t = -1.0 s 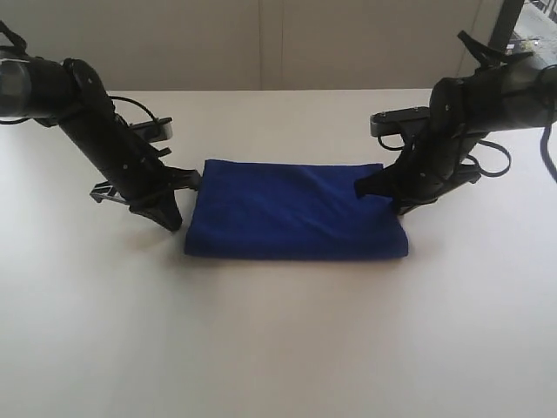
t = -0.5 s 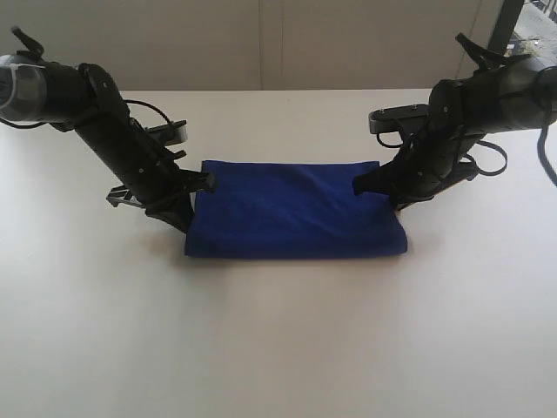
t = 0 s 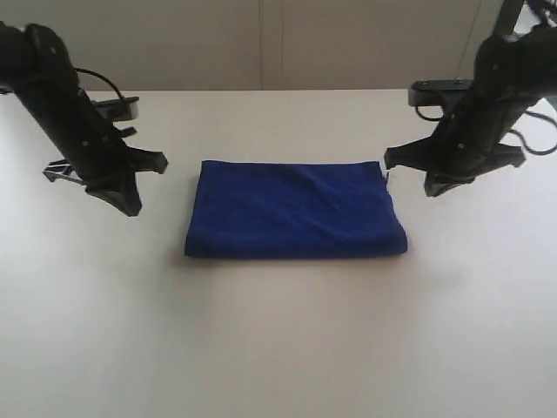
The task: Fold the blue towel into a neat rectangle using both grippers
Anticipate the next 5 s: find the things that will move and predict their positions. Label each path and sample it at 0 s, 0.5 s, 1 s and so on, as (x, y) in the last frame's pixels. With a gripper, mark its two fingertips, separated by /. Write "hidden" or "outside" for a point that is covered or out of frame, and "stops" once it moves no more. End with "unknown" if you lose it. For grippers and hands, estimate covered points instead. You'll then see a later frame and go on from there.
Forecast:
robot's left gripper: (134, 214)/(137, 214) outside outside outside outside outside outside outside outside outside outside
robot's right gripper: (427, 192)/(427, 192) outside outside outside outside outside outside stops

